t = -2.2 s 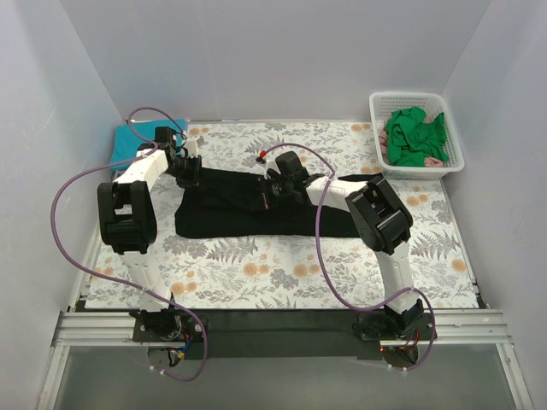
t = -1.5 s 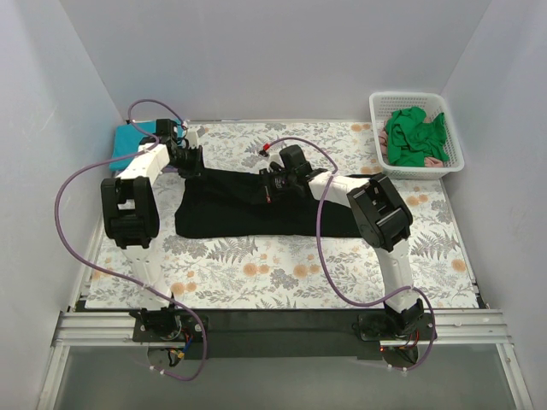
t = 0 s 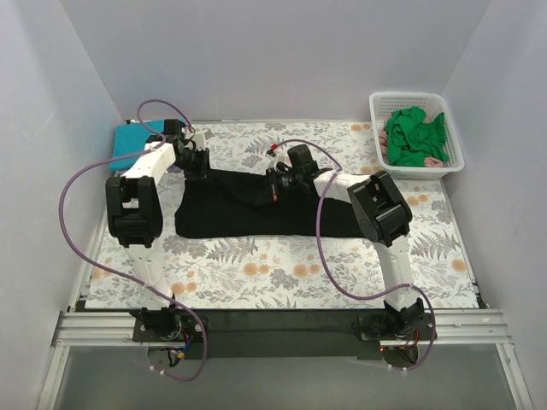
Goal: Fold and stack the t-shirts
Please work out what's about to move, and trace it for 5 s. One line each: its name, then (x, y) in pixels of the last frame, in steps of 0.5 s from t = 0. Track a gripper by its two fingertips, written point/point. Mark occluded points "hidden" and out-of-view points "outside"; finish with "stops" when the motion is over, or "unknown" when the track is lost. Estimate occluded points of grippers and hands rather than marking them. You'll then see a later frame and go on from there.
black t-shirt: (284, 205) (284, 205) (284, 205) (284, 205) (284, 205) (284, 205) (285, 208) (287, 217) (287, 211) (279, 217) (267, 227)
robot's left gripper: (214, 184)/(215, 184) (207, 205)/(208, 205) (202, 199)/(203, 199) (197, 201)/(205, 201) (238, 192)/(242, 193) (244, 198)/(249, 197) (218, 195)/(230, 196) (218, 207)/(229, 207) (237, 161)/(252, 163) (219, 144)/(237, 146) (234, 183)/(244, 182)
robot's right gripper: (255, 203)/(255, 203) (257, 208)/(257, 208) (253, 214)/(253, 214) (255, 217)/(261, 217) (300, 194)/(300, 194) (349, 207)/(349, 207) (348, 229)/(348, 229) (334, 239)/(334, 238) (340, 252)/(340, 251) (309, 284)/(309, 284) (236, 268)/(236, 266)

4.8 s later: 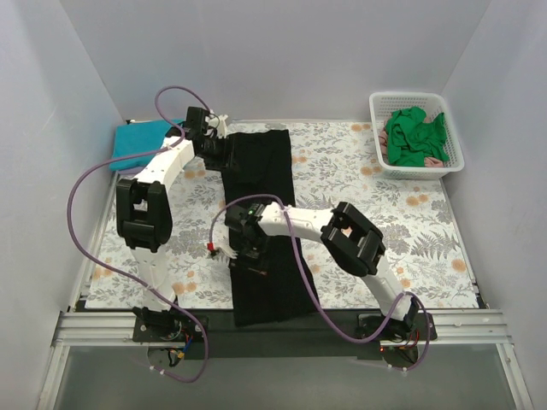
black t-shirt: (267, 228) (268, 224) (268, 220) (269, 218) (273, 212) (276, 205) stops
robot's left gripper: (229, 171)/(240, 171) (238, 190)/(247, 189) (245, 178)/(256, 178) (241, 191)/(253, 190) (245, 185)/(256, 184) (243, 174)/(260, 171) (213, 133)/(237, 153) (231, 257)/(236, 284) (242, 279)/(240, 304) (244, 276)/(242, 301) (249, 277)/(248, 294)
robot's right gripper: (254, 294)/(254, 293) (266, 199)/(266, 199) (280, 174)/(280, 174) (283, 175)/(283, 175) (286, 169)/(286, 169) (280, 161)/(289, 157) (308, 132)/(327, 103) (326, 276)/(323, 252) (320, 285)/(316, 274) (313, 281)/(311, 273) (311, 278)/(311, 278)

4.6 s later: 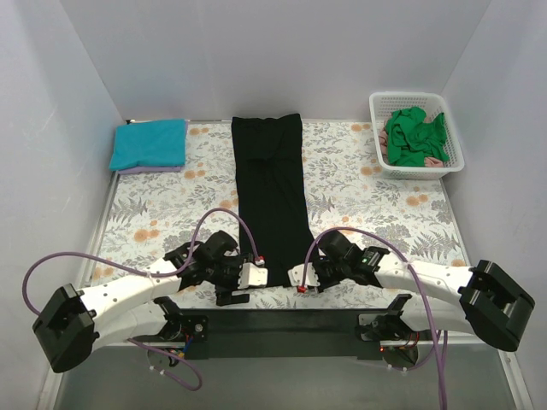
black t-shirt: (275, 203) (275, 203) (274, 202) (272, 194) (271, 179) (269, 173) (268, 169) stops
robot's left gripper: (244, 277)/(242, 302) (249, 277)/(248, 293) (252, 279)/(252, 280) (254, 262)/(254, 264) (245, 197)/(246, 199) (241, 171)/(242, 172) (240, 166)/(242, 170) (228, 169)/(235, 182) (237, 220)/(240, 234) (239, 215)/(241, 228) (241, 216)/(241, 219)
robot's right gripper: (311, 278)/(311, 278) (311, 278)/(311, 278) (314, 282)/(314, 282) (312, 257)/(312, 257) (304, 199)/(304, 199) (295, 167)/(295, 167) (295, 168)/(294, 162) (305, 173)/(305, 163) (299, 217)/(297, 209) (298, 222)/(296, 214) (298, 217)/(297, 216)

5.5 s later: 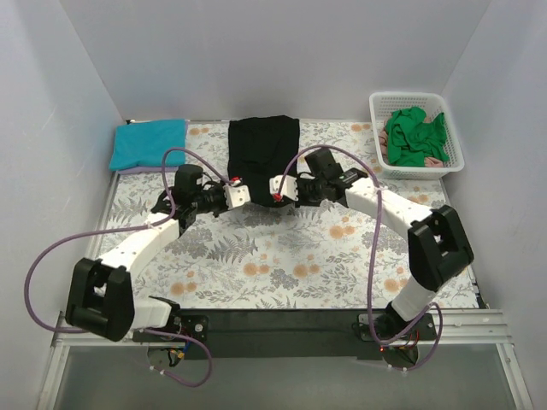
black t-shirt: (263, 161) (264, 210) (263, 227) (263, 227) (263, 238) (262, 240) (262, 240) (263, 240) (265, 237) stops
robot's left gripper: (242, 197)/(242, 199) (233, 239)/(233, 240) (236, 207)/(237, 208) (234, 219)/(235, 220) (234, 229)/(236, 233) (252, 206)/(255, 232) (263, 220)/(263, 241) (265, 233)/(265, 235) (270, 211)/(270, 213) stops
robot's right gripper: (296, 200)/(296, 200) (307, 233)/(307, 233) (295, 213)/(295, 213) (292, 222)/(292, 222) (294, 235)/(294, 234) (274, 190)/(276, 181) (266, 205)/(269, 203) (267, 215)/(270, 214) (267, 217)/(270, 216) (268, 213)/(271, 211) (267, 198)/(267, 198)

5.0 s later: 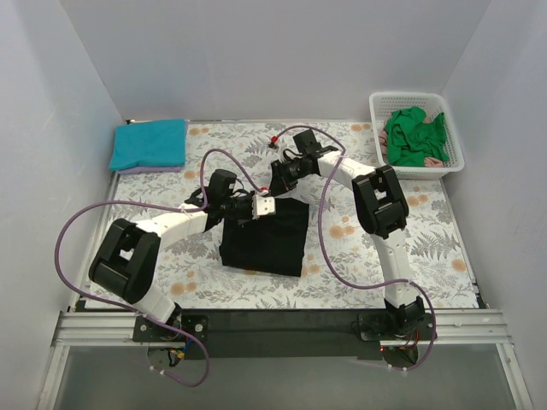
black t-shirt: (265, 236) (265, 234) (265, 230) (266, 228) (266, 228) (266, 228) (264, 222) (261, 218) stops
robot's left gripper: (268, 214)/(268, 216) (268, 208)/(268, 210) (270, 195)/(270, 196) (269, 196)/(269, 198) (265, 160)/(271, 174) (259, 200)/(266, 201) (248, 207)/(254, 200) (242, 192)/(247, 188) (241, 237)/(249, 225) (237, 228)/(244, 220) (242, 247)/(250, 237)
robot's right gripper: (266, 197)/(267, 197) (267, 209)/(267, 209) (267, 212)/(267, 212) (270, 191)/(273, 189) (300, 153)/(310, 148) (278, 209)/(282, 208) (284, 200)/(286, 200) (276, 187)/(281, 186) (268, 238)/(276, 240) (278, 220)/(286, 220) (266, 250)/(273, 249)

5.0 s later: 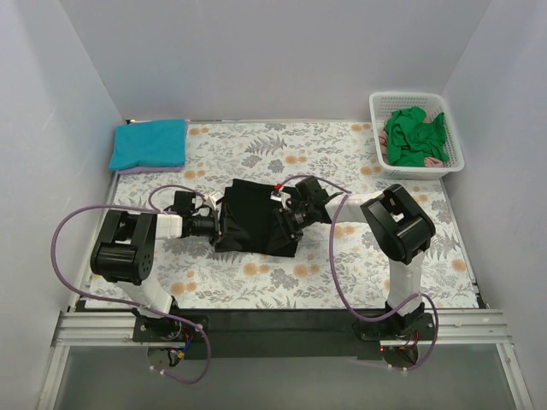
black t-shirt: (260, 218) (260, 218) (261, 217) (265, 210) (273, 198) stops
robot's left gripper: (242, 247)/(250, 237) (242, 239)/(248, 230) (250, 183)/(256, 177) (243, 188)/(250, 179) (189, 157)/(206, 151) (177, 181)/(192, 166) (179, 190)/(193, 172) (186, 202)/(197, 181) (212, 225)/(222, 202) (235, 210)/(243, 188) (242, 195)/(248, 176)
robot's right gripper: (267, 249)/(274, 248) (283, 246)/(289, 244) (278, 188)/(283, 186) (281, 188)/(288, 187) (277, 163)/(292, 153) (238, 211)/(242, 201) (241, 231)/(244, 221) (244, 224)/(244, 224) (241, 210)/(241, 210) (240, 207)/(240, 207) (237, 205)/(237, 205)

